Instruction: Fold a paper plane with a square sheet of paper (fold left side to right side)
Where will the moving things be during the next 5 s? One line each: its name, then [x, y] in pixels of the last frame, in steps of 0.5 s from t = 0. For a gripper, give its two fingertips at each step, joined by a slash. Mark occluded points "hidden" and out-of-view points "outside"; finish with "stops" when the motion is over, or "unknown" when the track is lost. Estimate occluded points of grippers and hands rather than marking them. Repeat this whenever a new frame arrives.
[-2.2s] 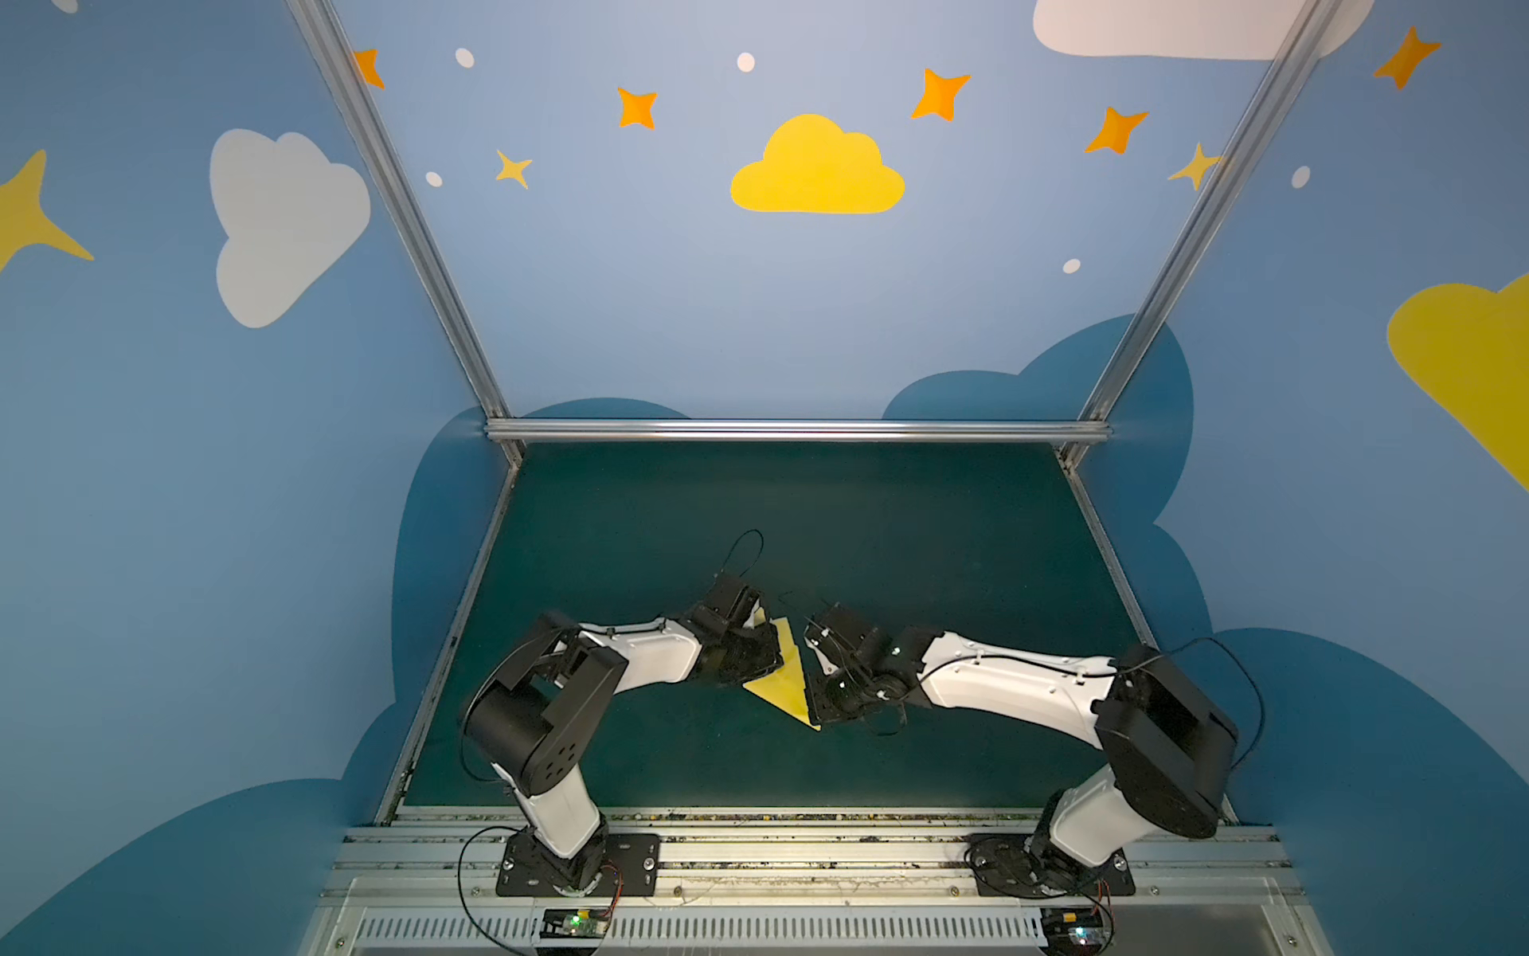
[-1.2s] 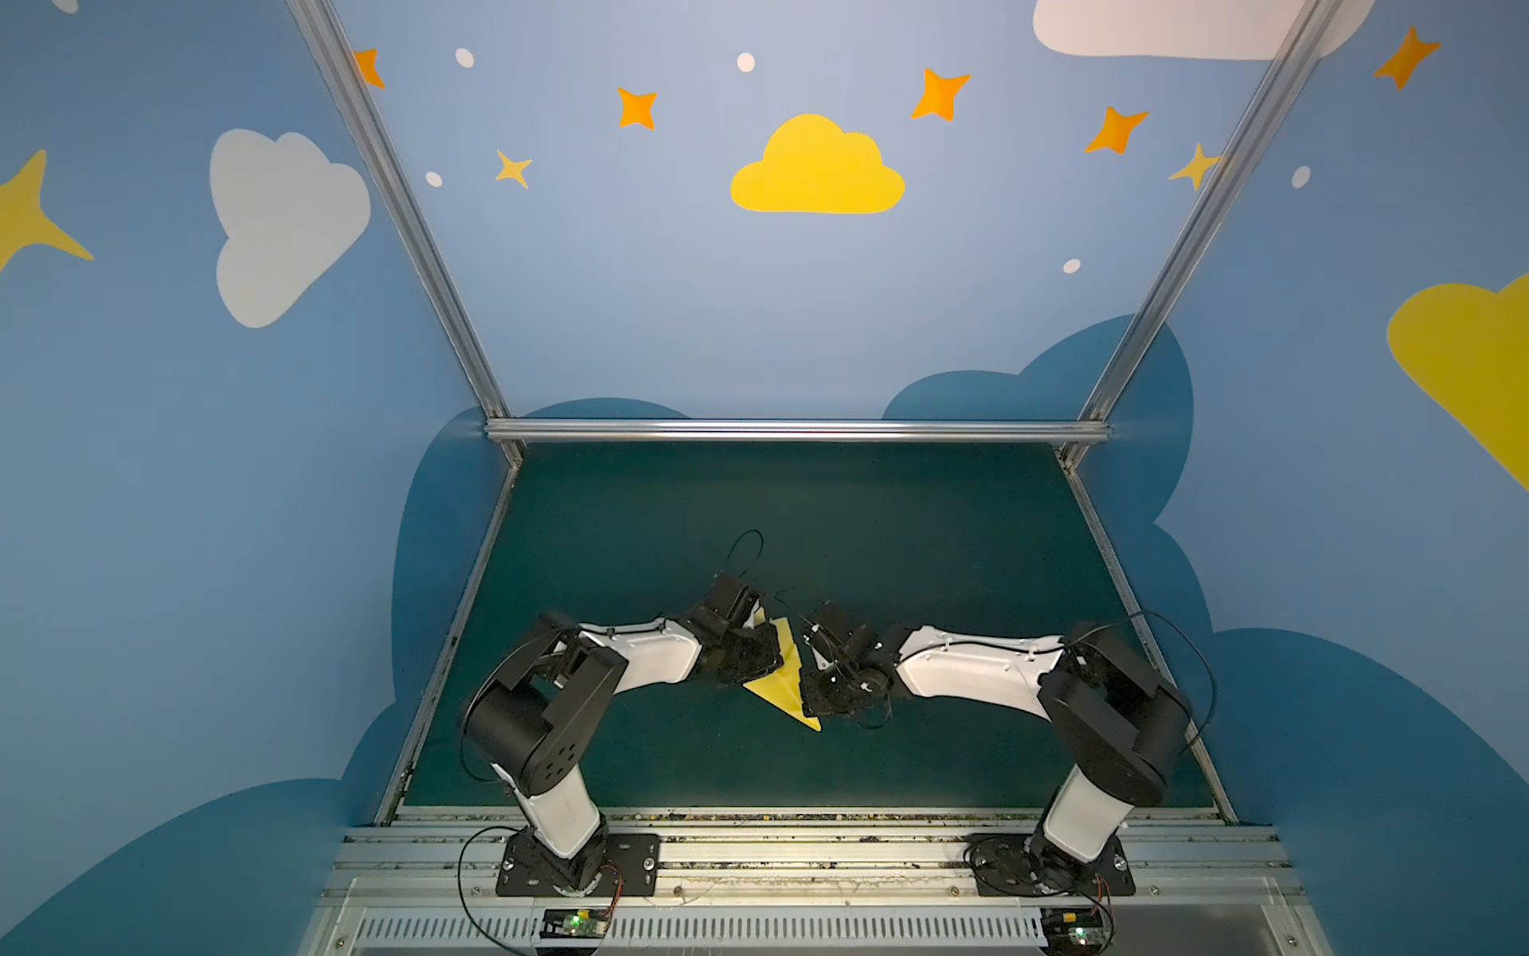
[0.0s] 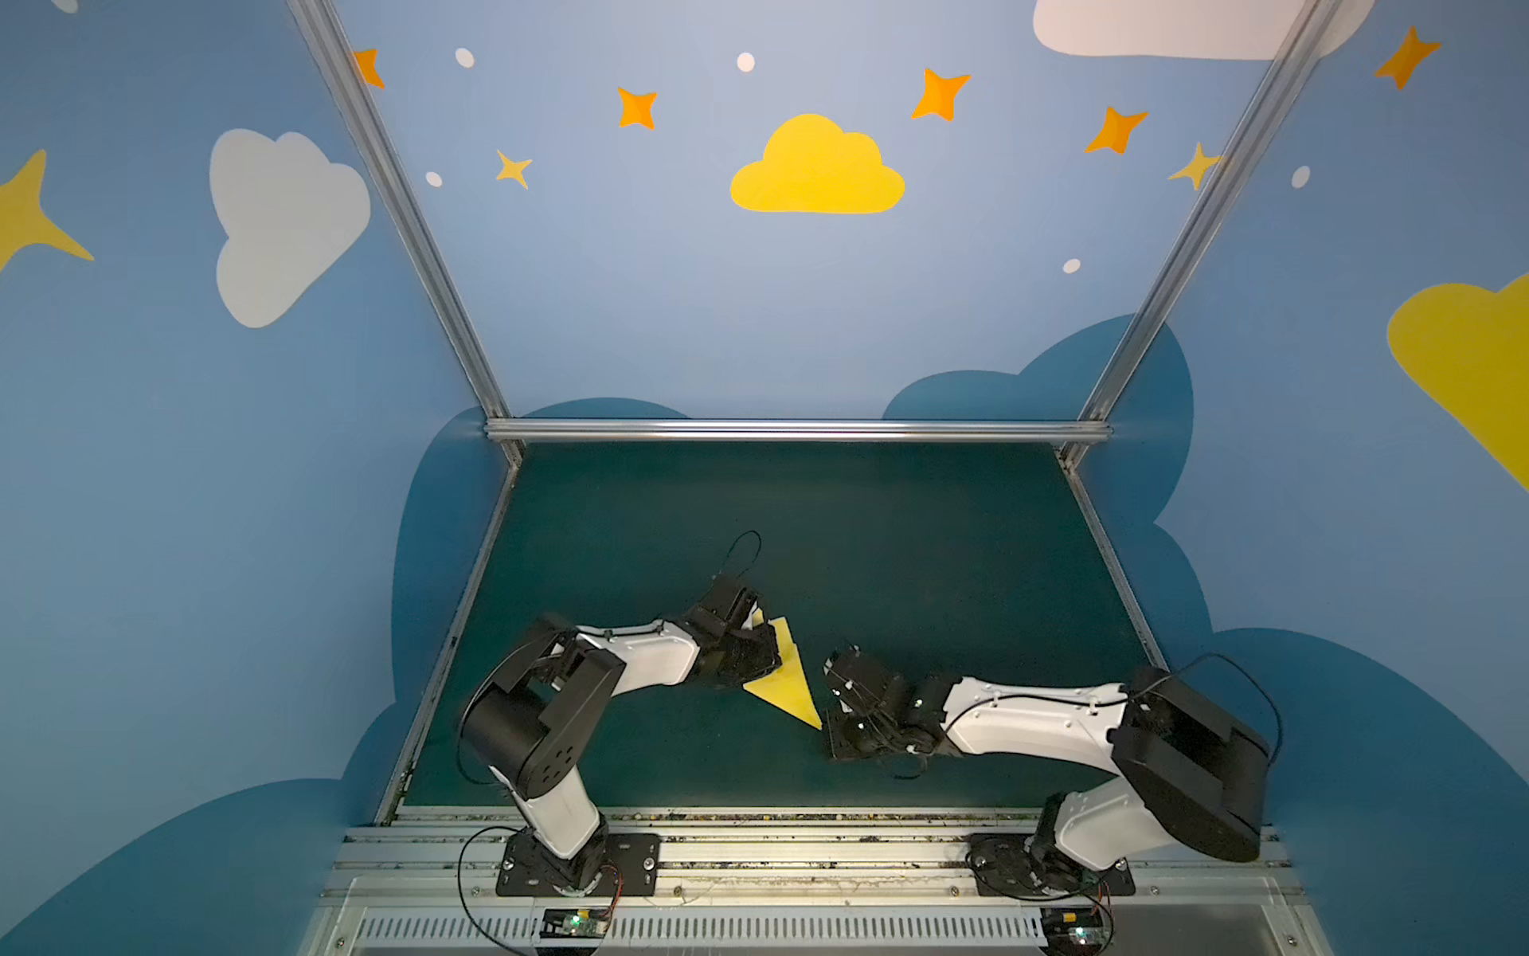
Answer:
robot's left gripper: [779, 661]/[779, 661] [776, 663]/[776, 663] [776, 663]/[776, 663] [774, 664]/[776, 663] [789, 686]/[789, 686] [804, 698]/[804, 698] [800, 690]/[800, 690] [800, 690]/[800, 690] [799, 689]/[799, 689] [774, 661]/[774, 661] [747, 629]/[747, 629]
robot's right gripper: [826, 741]/[826, 741] [822, 705]/[822, 705] [810, 706]/[810, 706] stops

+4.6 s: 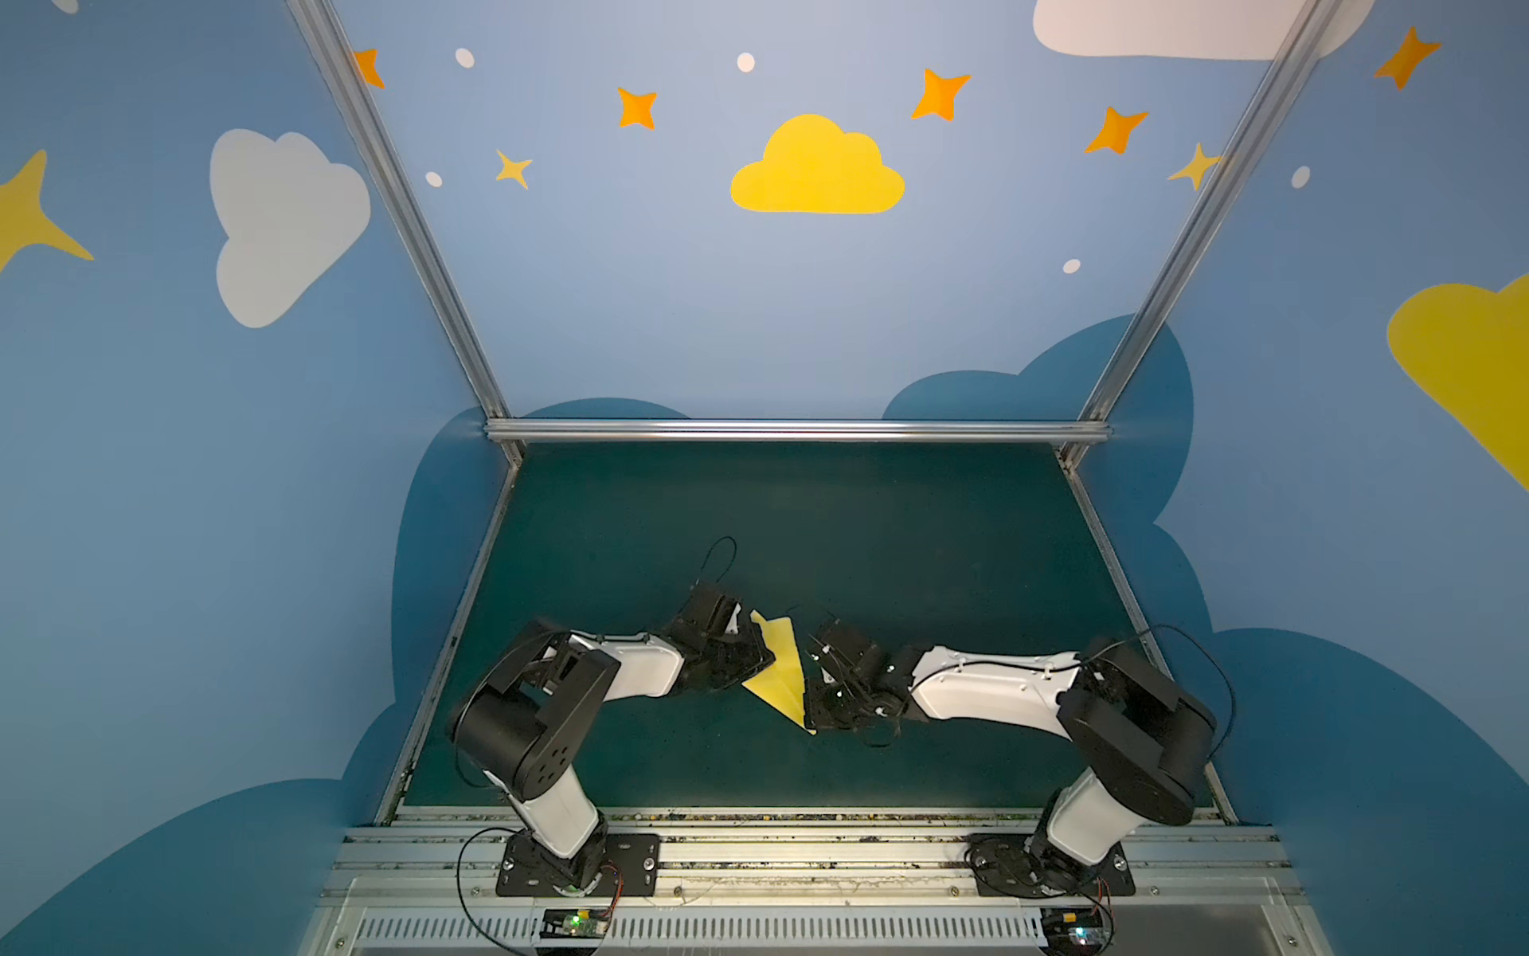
robot's left gripper: [772, 657]/[772, 657] [742, 625]/[742, 625] [726, 621]/[726, 621] [774, 668]/[774, 668] [786, 685]/[786, 685] [796, 684]/[796, 684] [785, 673]/[785, 673] [771, 660]/[771, 660] [760, 638]/[760, 638] [738, 620]/[738, 620] [721, 622]/[721, 622]

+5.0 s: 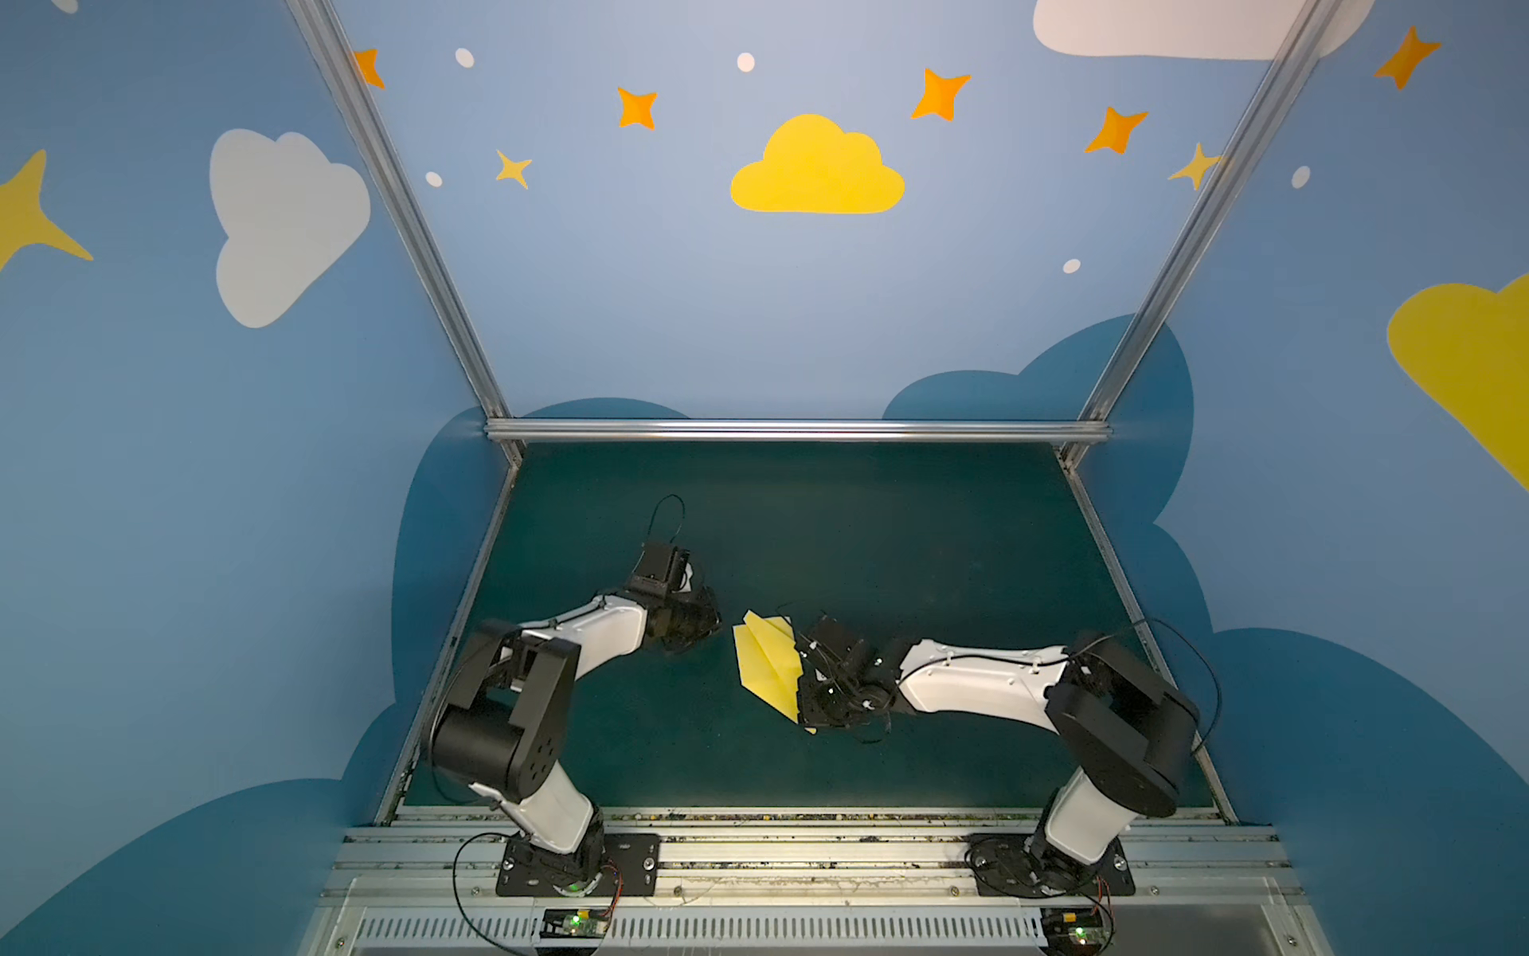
robot's left gripper: [724, 623]/[724, 622] [772, 639]/[772, 639] stops
robot's right gripper: [805, 716]/[805, 716] [805, 715]/[805, 715] [807, 700]/[807, 700] [783, 661]/[783, 661] [775, 665]/[775, 665] [778, 674]/[778, 674] [786, 688]/[786, 688] [795, 703]/[795, 703] [809, 718]/[809, 718] [819, 733]/[819, 733] [837, 729]/[837, 729]

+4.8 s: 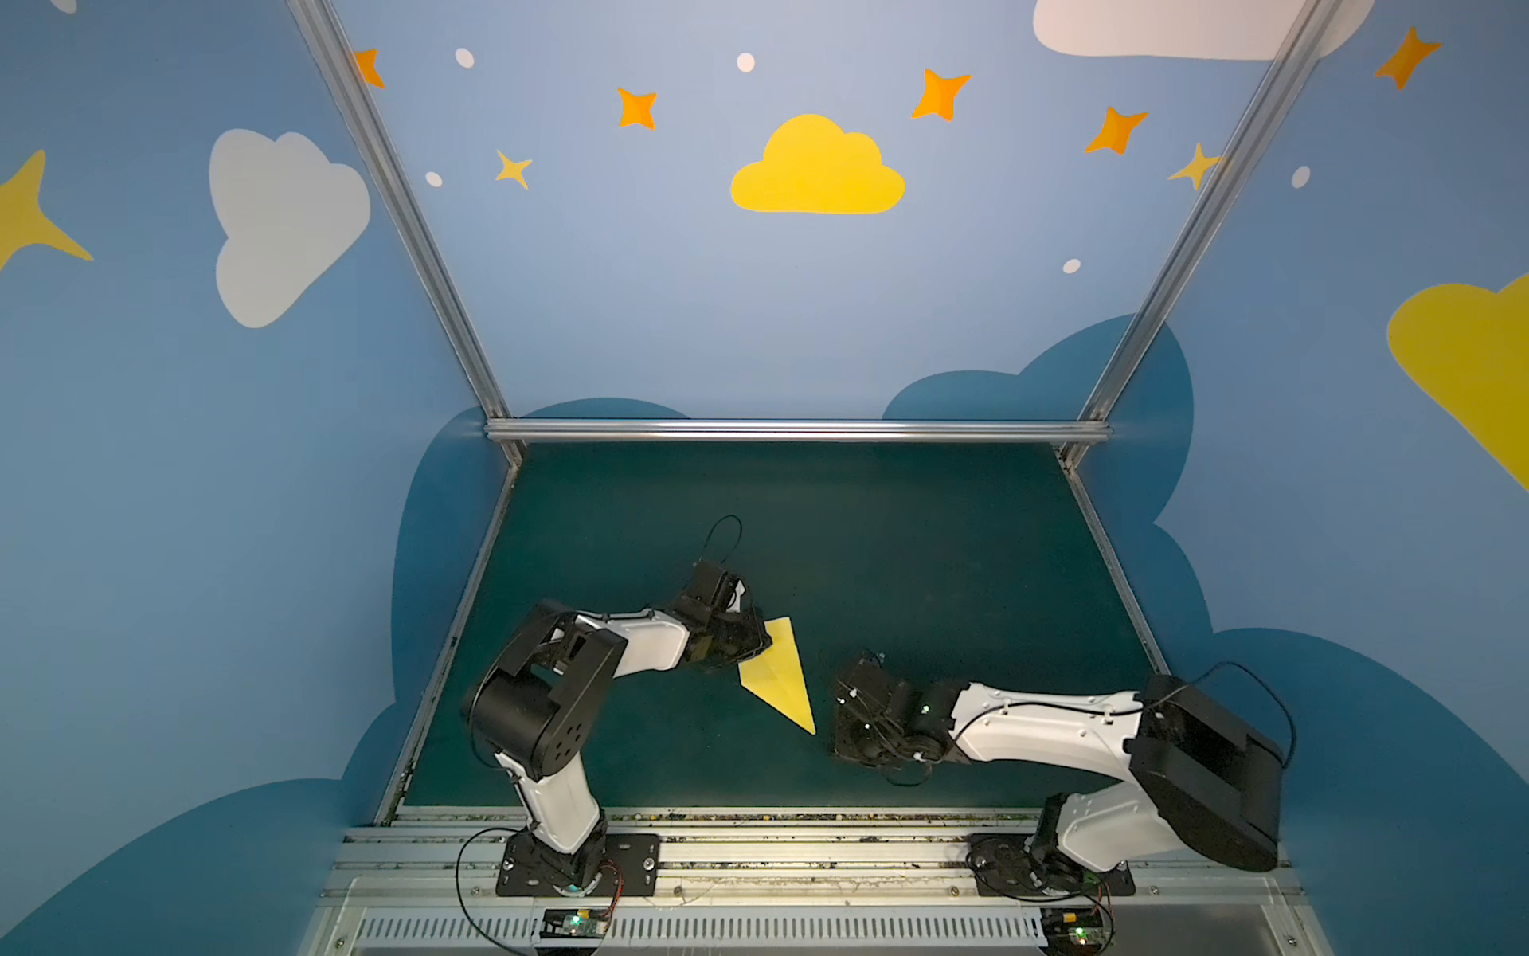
robot's left gripper: [769, 641]/[769, 641] [769, 641]/[769, 641] [769, 641]/[769, 641] [769, 641]/[769, 641] [769, 641]/[769, 641] [768, 641]/[768, 641] [766, 643]/[766, 643] [785, 660]/[785, 660] [785, 675]/[785, 675] [765, 649]/[765, 649] [751, 629]/[751, 629]
robot's right gripper: [836, 743]/[836, 743] [813, 705]/[813, 705] [805, 711]/[805, 711] [811, 727]/[811, 727] [827, 745]/[827, 745] [817, 716]/[817, 716] stops

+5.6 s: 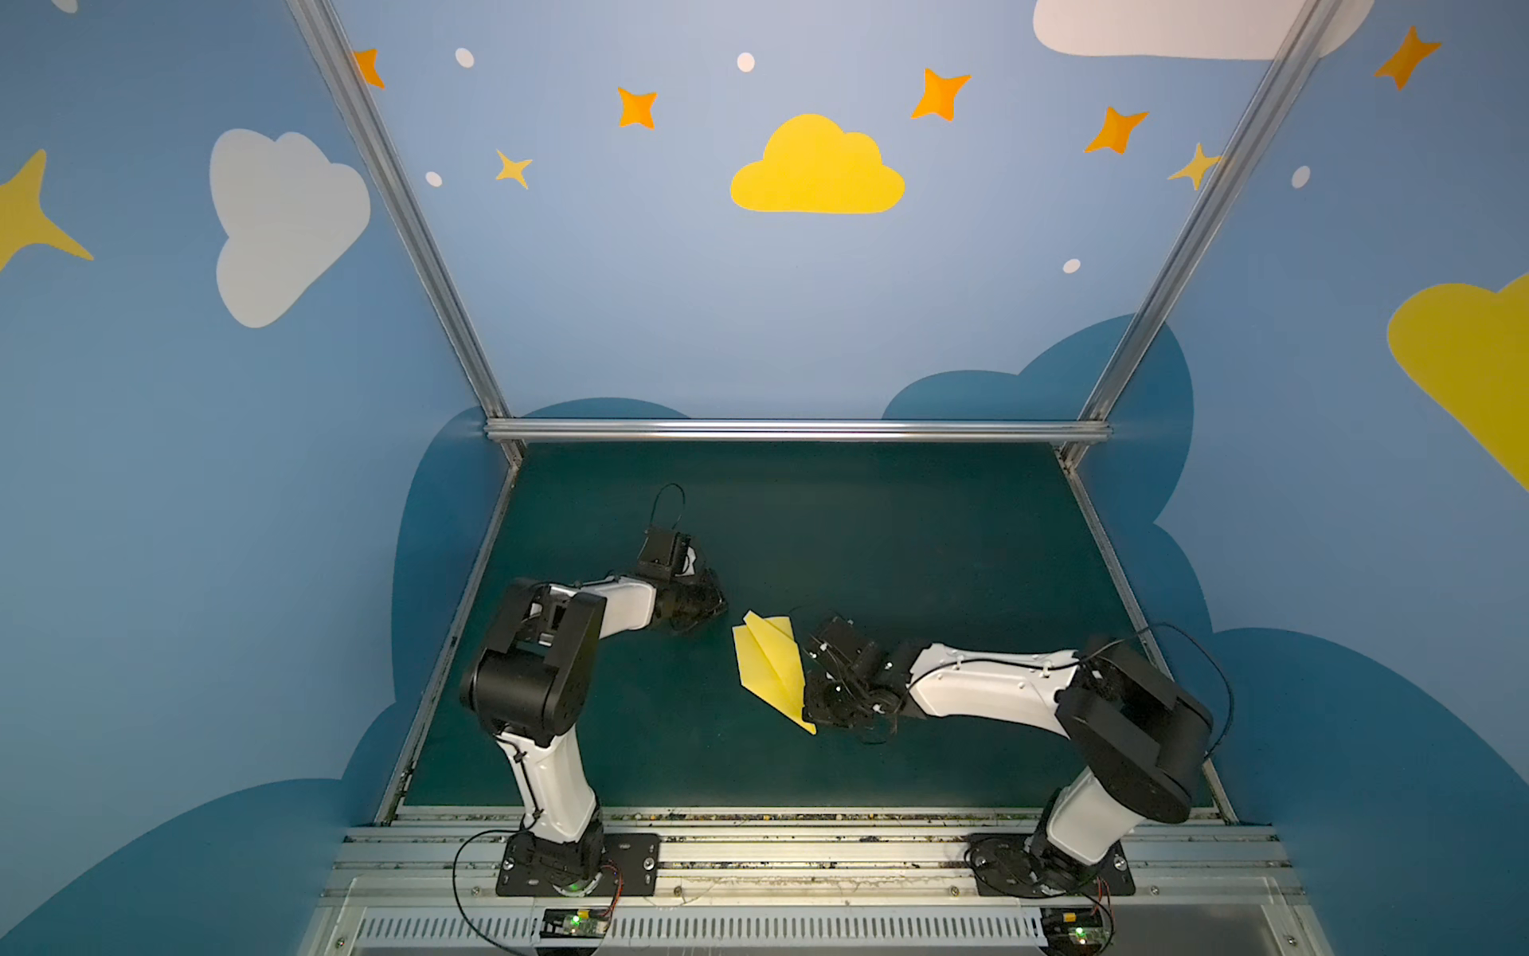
yellow folded paper: [774, 667] [774, 667] [774, 667] [769, 667] [761, 663] [783, 658] [840, 660] [884, 662] [870, 664] [867, 664] [848, 653]
robot's left gripper: [725, 603]/[725, 603] [748, 605]/[752, 603] [763, 627]/[768, 624] [760, 636]/[765, 635] [760, 637]/[764, 636] [756, 590]/[760, 588] [717, 586]/[722, 583] [704, 589]/[707, 585] [702, 594]/[708, 590] [694, 608]/[717, 590] [692, 608]/[718, 588]
robot's right gripper: [808, 713]/[808, 713] [803, 672]/[825, 677] [809, 643]/[830, 652] [787, 650]/[803, 657] [784, 656]/[784, 656] [798, 613]/[798, 613] [885, 594]/[885, 594] [829, 654]/[858, 647] [866, 640]/[898, 646] [883, 705]/[922, 718] [826, 702]/[863, 715]

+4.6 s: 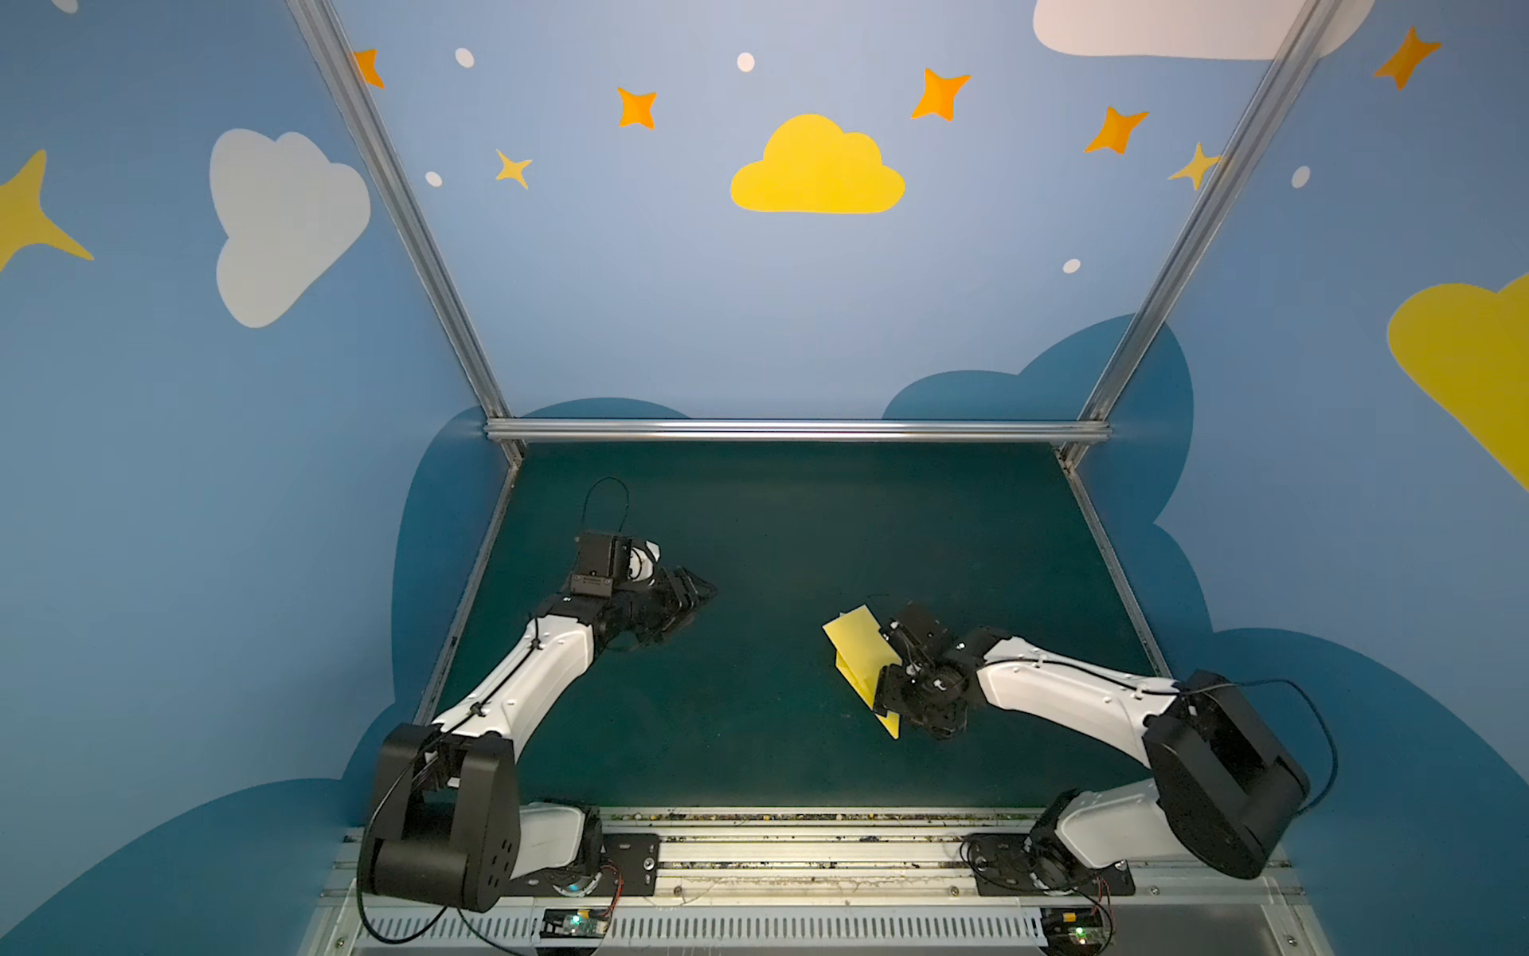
yellow folded paper: [867, 664] [843, 650] stops
robot's left gripper: [694, 610]/[717, 591] [692, 609]/[719, 588] [690, 609]/[721, 587] [714, 628]/[749, 611] [777, 613]/[813, 603] [820, 612]/[854, 604] [814, 618]/[850, 611] [813, 645]/[821, 645] [824, 671]/[828, 671] [826, 661]/[831, 661] [813, 653]/[816, 653]
robot's right gripper: [876, 706]/[914, 720] [796, 695]/[834, 707] [792, 635]/[844, 651] [873, 616]/[923, 637] [871, 637]/[914, 660] [879, 637]/[918, 661] [879, 649]/[917, 674] [878, 656]/[915, 682] [873, 654]/[906, 681] [867, 656]/[899, 682] [857, 652]/[885, 677]

